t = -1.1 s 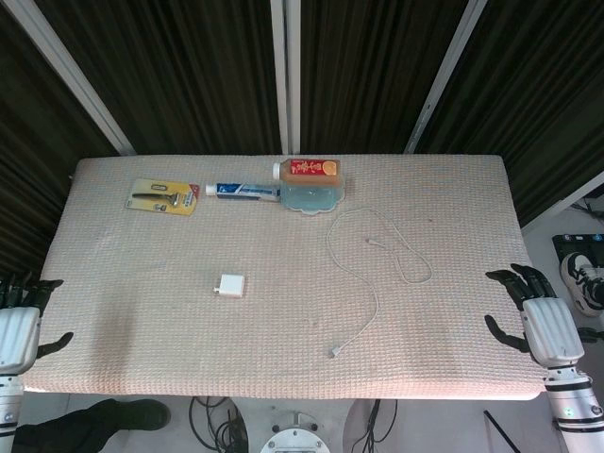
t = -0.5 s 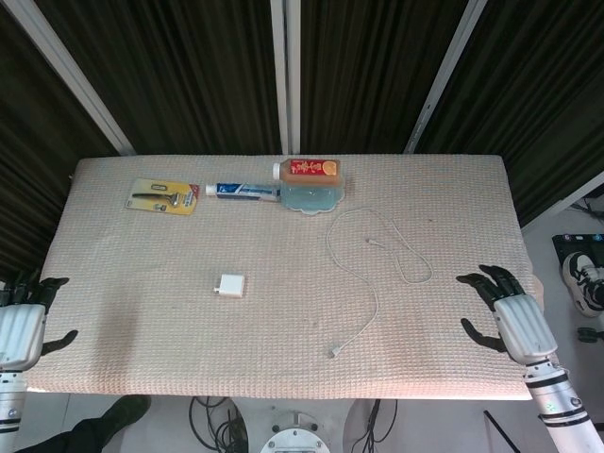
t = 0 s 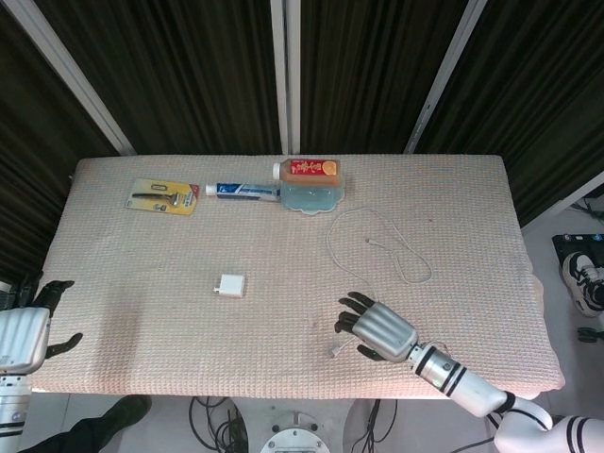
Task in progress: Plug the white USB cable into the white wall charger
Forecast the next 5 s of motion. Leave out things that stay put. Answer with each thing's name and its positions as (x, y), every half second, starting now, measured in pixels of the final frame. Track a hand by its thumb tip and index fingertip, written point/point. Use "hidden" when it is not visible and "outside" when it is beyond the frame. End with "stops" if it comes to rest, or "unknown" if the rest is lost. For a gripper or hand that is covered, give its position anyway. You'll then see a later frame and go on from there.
white USB cable: (375, 264) (375, 264) (375, 264) (375, 264) (375, 264) (375, 263) (378, 258) (384, 250) (388, 249) stops
left robot hand: (82, 334)/(75, 282) (83, 337)/(74, 285) (83, 338)/(75, 287) (83, 338)/(75, 287) (83, 338)/(75, 287) (86, 336)/(81, 285) (123, 319)/(128, 270) (195, 301)/(210, 260) (222, 299)/(236, 266) (226, 300)/(237, 272) (228, 295)/(238, 270)
right robot hand: (359, 347)/(337, 330) (342, 353)/(327, 342) (341, 356)/(329, 345) (341, 354)/(331, 345) (339, 353)/(332, 345) (339, 347)/(332, 341) (355, 320)/(348, 312) (385, 286)/(379, 277) (396, 284)/(392, 276) (401, 285)/(396, 277) (402, 285)/(398, 277)

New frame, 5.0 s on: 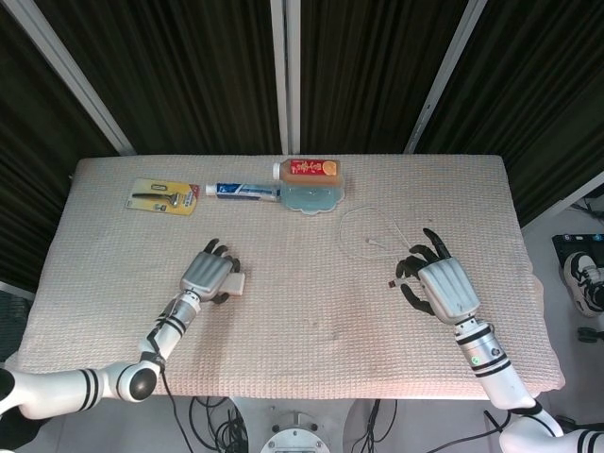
white wall charger: (231, 283) (234, 272) (236, 257) (243, 251) (251, 249) (254, 248) (255, 247) (256, 248) (257, 248) (256, 249) (246, 264)
white USB cable: (390, 249) (381, 247) (370, 244) (362, 240) (359, 239) (358, 239) (358, 239) (358, 239) (357, 239) (356, 240) (354, 243)
left robot hand: (228, 295)/(238, 270) (232, 285)/(239, 258) (236, 271)/(240, 243) (244, 265)/(246, 237) (253, 264)/(254, 236) (256, 263)/(257, 235) (257, 262)/(258, 234) (259, 263)/(261, 235) (259, 263)/(262, 235) (260, 264)/(261, 236) (247, 278)/(250, 251)
right robot hand: (402, 285)/(398, 277) (364, 278)/(360, 270) (310, 267)/(305, 259) (287, 253)/(284, 243) (282, 250)/(279, 240) (281, 249)/(278, 240) (280, 250)/(277, 241) (279, 251)/(276, 242) (277, 252)/(274, 243) (276, 264)/(271, 240) (319, 269)/(315, 209)

